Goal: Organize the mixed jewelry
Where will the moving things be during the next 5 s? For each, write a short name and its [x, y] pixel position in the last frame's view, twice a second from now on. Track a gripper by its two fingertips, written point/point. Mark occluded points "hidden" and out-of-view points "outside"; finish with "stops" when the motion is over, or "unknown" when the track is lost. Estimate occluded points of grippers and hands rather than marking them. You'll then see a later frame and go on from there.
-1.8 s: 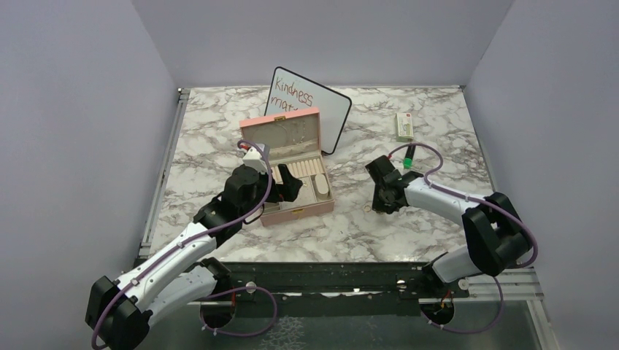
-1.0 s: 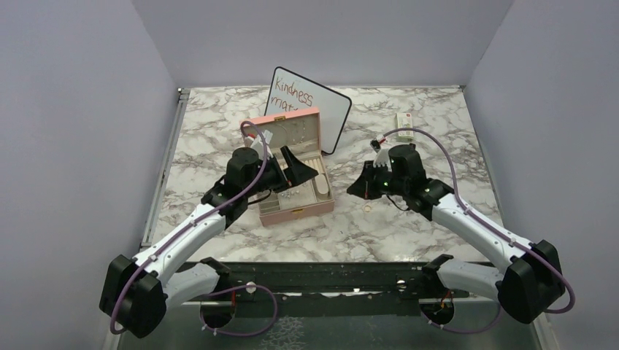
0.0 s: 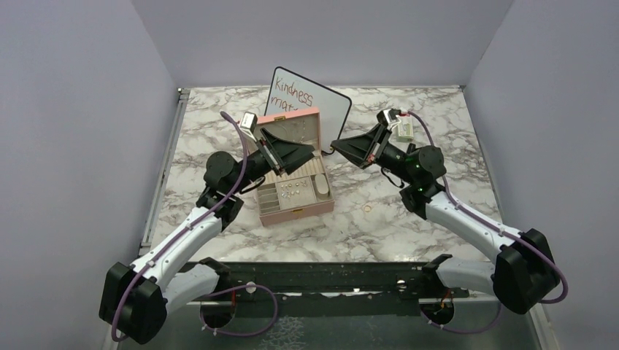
small gold ring: [330, 145] [342, 136] [346, 135] [346, 135] [347, 135] [348, 135] [346, 138] [338, 139] stops
robot's left gripper: [313, 152]/[313, 146] [334, 141]/[331, 139] [346, 135]/[342, 134] [345, 133]/[341, 133] [346, 132]/[343, 132] [347, 131]/[346, 131] [340, 134]/[340, 134] [334, 131]/[334, 131] stops
robot's right gripper: [332, 142]/[332, 142] [343, 131]/[343, 131] [346, 130]/[346, 130] [347, 130]/[347, 130] [347, 130]/[347, 130] [349, 132]/[349, 132] [355, 139]/[343, 143] [342, 141]/[338, 143] [338, 137]/[337, 139] stops

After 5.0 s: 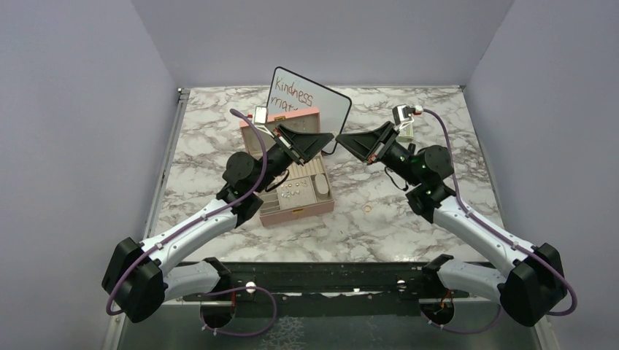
small gold ring: [335, 136] [326, 145] hidden hidden hidden hidden hidden hidden hidden [302, 165] [302, 165]
robot's left gripper: [332, 134]/[332, 133] [286, 147]/[300, 139] [236, 145]/[263, 137] [223, 148]/[251, 140] [223, 149]/[251, 140] [223, 150]/[251, 141] [223, 150]/[251, 141] [224, 150]/[252, 141] [224, 151]/[252, 142] [228, 153]/[258, 144] [248, 152]/[277, 148]
robot's right gripper: [337, 136]/[337, 136] [328, 145]/[329, 145] [309, 162]/[309, 162] [304, 164]/[305, 164] [304, 166]/[304, 166] [303, 166]/[304, 166] [303, 166]/[304, 166] [301, 167]/[306, 166] [301, 165]/[309, 164] [327, 163]/[338, 163] [368, 191]/[379, 193]

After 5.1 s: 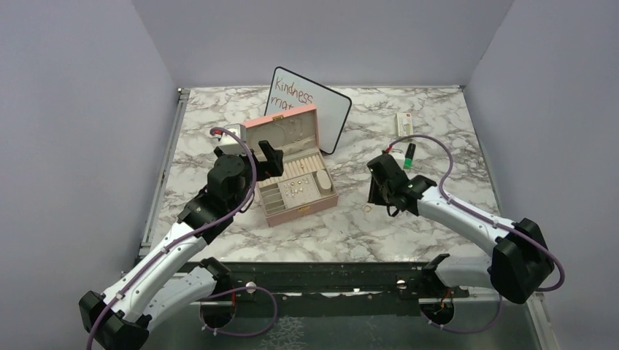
small gold ring: [368, 208] hidden hidden hidden hidden [362, 202] [361, 186] [345, 178] [343, 178] [342, 176] [344, 161]
robot's left gripper: [252, 154]/[281, 151] [255, 155]/[284, 152] [255, 155]/[284, 152] [255, 155]/[283, 152] [255, 155]/[284, 152] [272, 165]/[298, 162] [300, 174]/[321, 170] [330, 180]/[342, 177] [340, 179]/[341, 179] [341, 178]/[341, 178] [342, 158]/[342, 158]
robot's right gripper: [371, 196]/[380, 197] [368, 206]/[373, 206] [368, 200]/[372, 200] [366, 198]/[369, 198] [366, 198]/[367, 198] [367, 199]/[367, 199] [362, 183]/[362, 183] [348, 176]/[348, 176] [344, 176]/[344, 176] [342, 174]/[351, 174] [344, 161]/[347, 164]

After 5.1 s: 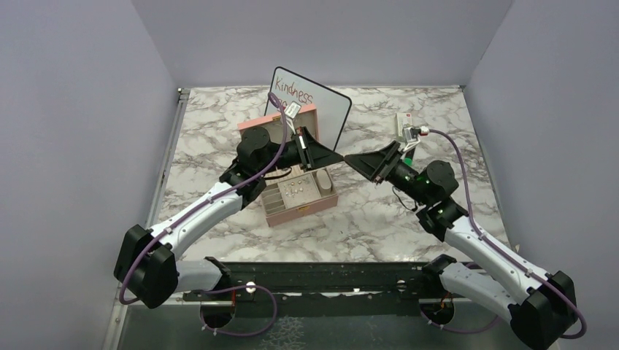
small gold ring: [344, 158] [346, 155] [346, 155] [341, 154] [329, 154] [313, 158] hidden hidden hidden hidden hidden
robot's left gripper: [343, 156]/[343, 156] [344, 154]/[344, 154] [344, 153]/[344, 153] [334, 159]/[336, 157] [276, 158]/[293, 149] [229, 153]/[255, 145] stops
robot's right gripper: [345, 157]/[346, 159] [350, 150]/[348, 151] [349, 151]/[349, 152] [344, 151]/[344, 151] [331, 154]/[331, 154] [305, 158]/[305, 158] [299, 168]/[299, 168] [294, 166]/[294, 166] stops

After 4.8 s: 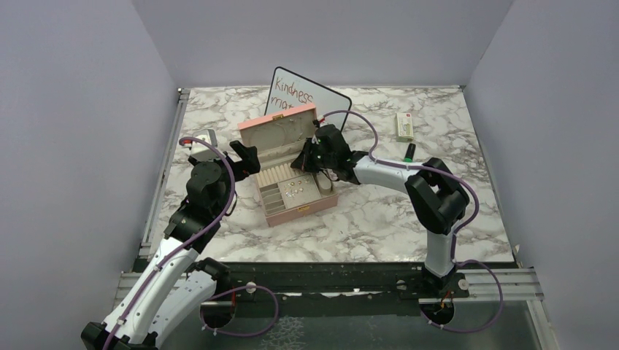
pink jewelry box: [289, 165] [289, 165] [289, 165] [289, 165] [289, 165] [289, 165] [289, 165] [291, 169] [294, 181] stops
robot's left gripper: [227, 154]/[253, 147] [227, 155]/[254, 147] [227, 155]/[254, 147] [227, 155]/[254, 147] [230, 156]/[256, 148] [239, 125]/[268, 117] [239, 121]/[259, 116] [244, 131]/[256, 128] [249, 158]/[261, 154] [249, 209]/[268, 199] [250, 198]/[262, 192]
robot's right gripper: [292, 167]/[292, 167] [293, 167]/[294, 167] [294, 167]/[295, 167] [291, 163]/[298, 165] [302, 161]/[311, 163] [330, 167]/[342, 170] [336, 171]/[348, 174] [336, 175]/[348, 178] [341, 178]/[351, 181] [332, 166]/[345, 168] [322, 184]/[331, 185]

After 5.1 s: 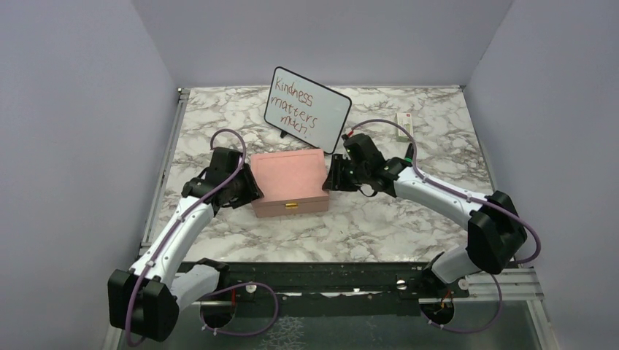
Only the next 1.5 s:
robot's left gripper: [252, 199]/[262, 195] [254, 200]/[262, 197] [249, 191]/[258, 188] [198, 171]/[230, 164]
robot's right gripper: [323, 188]/[332, 188] [323, 190]/[328, 190] [327, 181]/[337, 181] [390, 152]/[418, 153]

